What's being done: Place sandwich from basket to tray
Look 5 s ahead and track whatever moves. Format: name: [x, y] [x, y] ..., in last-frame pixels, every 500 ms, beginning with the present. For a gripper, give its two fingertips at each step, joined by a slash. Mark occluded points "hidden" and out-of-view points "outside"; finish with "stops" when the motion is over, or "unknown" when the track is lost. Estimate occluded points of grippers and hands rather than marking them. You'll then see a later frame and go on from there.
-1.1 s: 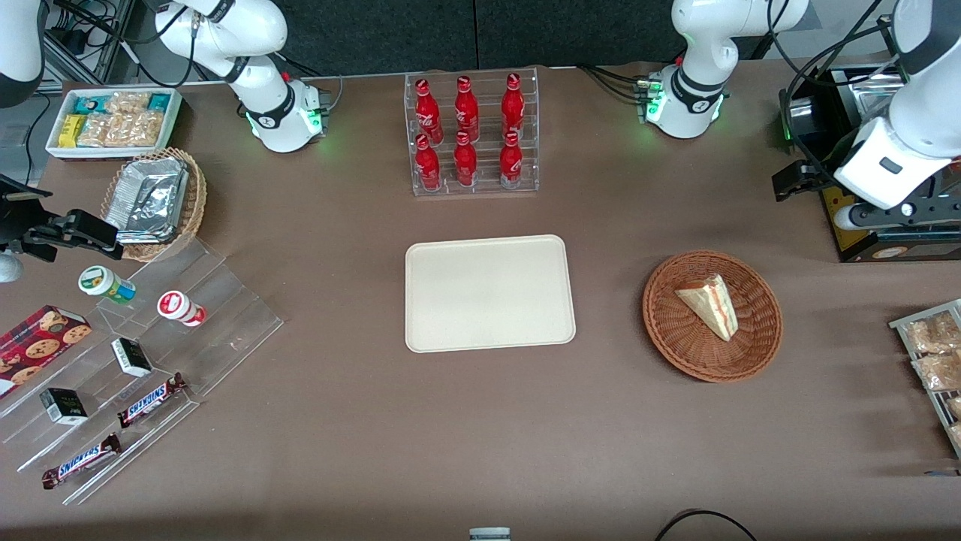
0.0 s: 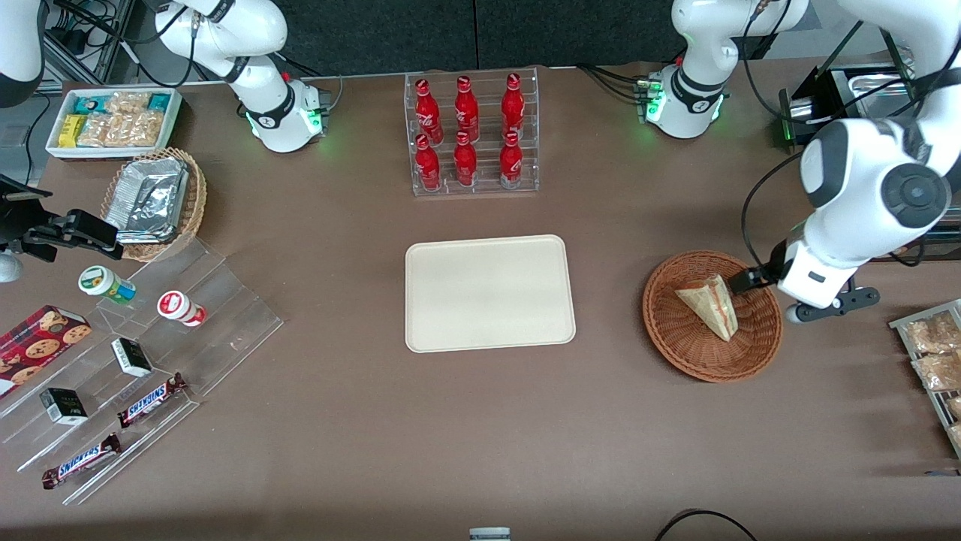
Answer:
wrapped triangular sandwich: [710, 305] [710, 305] [710, 305] [710, 305] [703, 305] [636, 304] [550, 300] [495, 293] [483, 286] stops
gripper: [737, 290]/[782, 277] [717, 305]/[752, 283] [704, 306]/[734, 282] [702, 303]/[715, 291] [707, 296]/[713, 291] [630, 286]/[637, 283] [539, 286]/[547, 285] [495, 278]/[502, 278] [486, 272]/[493, 272] [476, 274]/[499, 274] [467, 282]/[507, 284]

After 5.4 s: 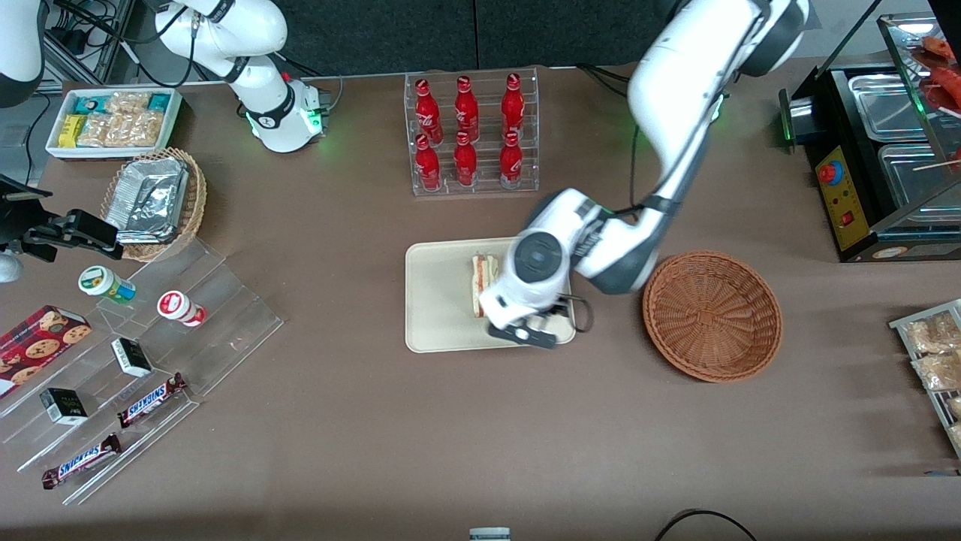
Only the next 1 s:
gripper: [511, 304]/[553, 312] [608, 327]/[657, 330] [690, 314]/[741, 315]

